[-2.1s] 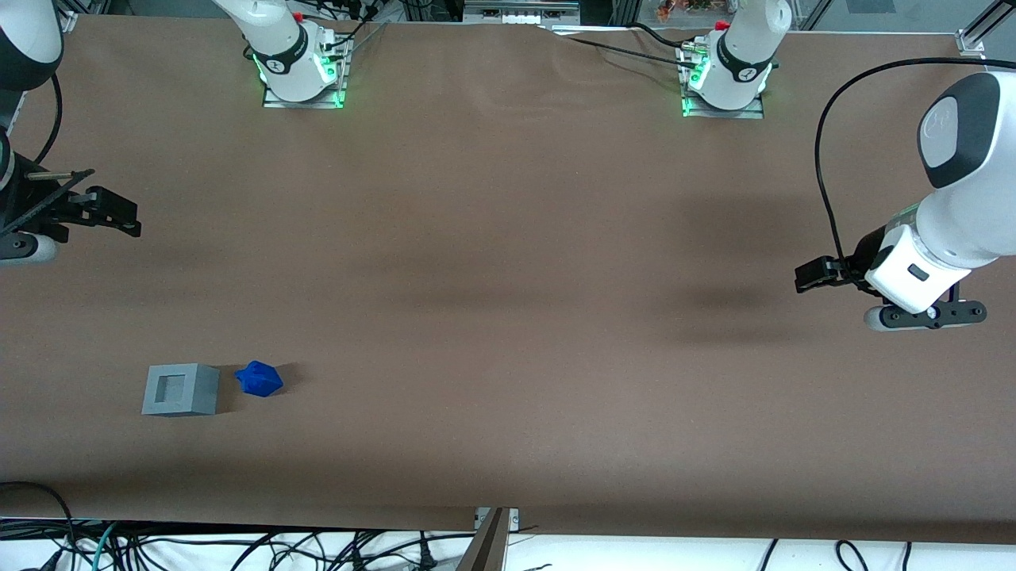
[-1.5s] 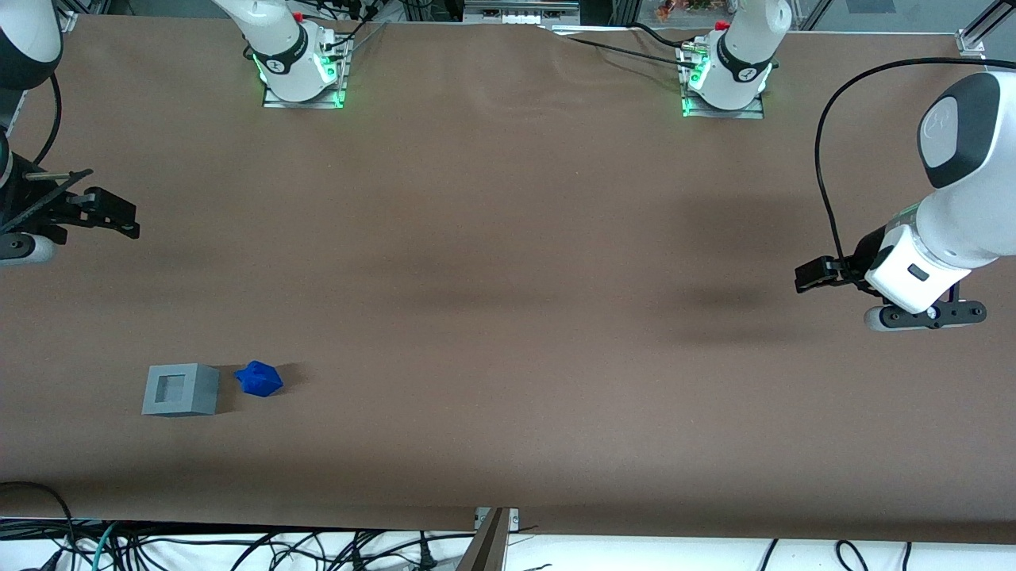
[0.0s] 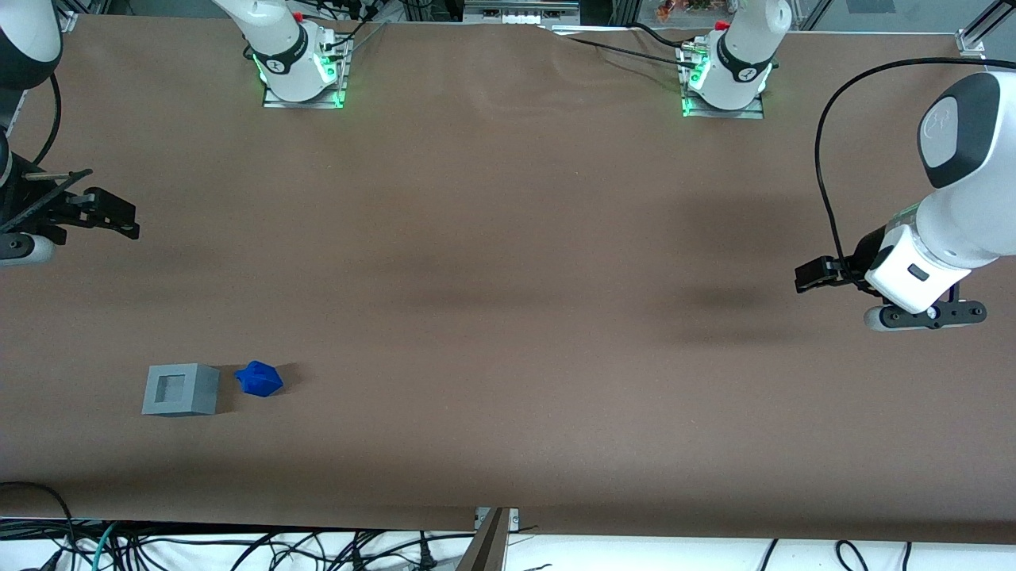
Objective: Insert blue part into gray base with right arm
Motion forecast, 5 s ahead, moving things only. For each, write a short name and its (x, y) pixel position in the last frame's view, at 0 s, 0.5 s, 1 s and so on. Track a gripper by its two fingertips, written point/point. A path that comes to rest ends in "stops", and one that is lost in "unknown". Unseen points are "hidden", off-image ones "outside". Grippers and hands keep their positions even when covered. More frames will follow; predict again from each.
gripper: (67, 239)/(133, 233) (67, 239)/(133, 233) (67, 239)/(133, 233) (67, 239)/(133, 233) (97, 279)/(158, 272) (174, 362)/(226, 355) (217, 369)/(259, 381) (222, 367)/(260, 385) (225, 370)/(261, 390) (231, 372)/(265, 393) (238, 375)/(263, 392)

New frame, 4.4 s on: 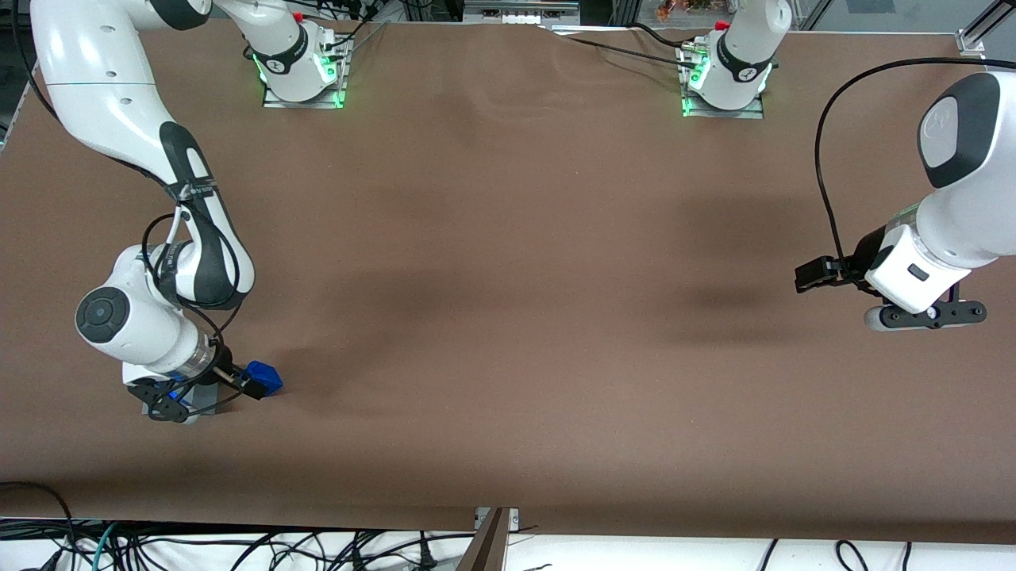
blue part: (260, 377) (260, 378) (260, 379) (210, 377) (166, 377) (156, 384) (159, 387) (159, 387) (161, 383) stops
gripper: (231, 372)/(264, 393) (235, 374)/(264, 392) (241, 379)/(260, 390) (181, 386)/(206, 389) (138, 386)/(166, 384) (133, 394)/(160, 391) (136, 399)/(164, 395) (137, 399)/(164, 395) (143, 393)/(169, 389) (147, 388)/(174, 384) (134, 389)/(182, 379)

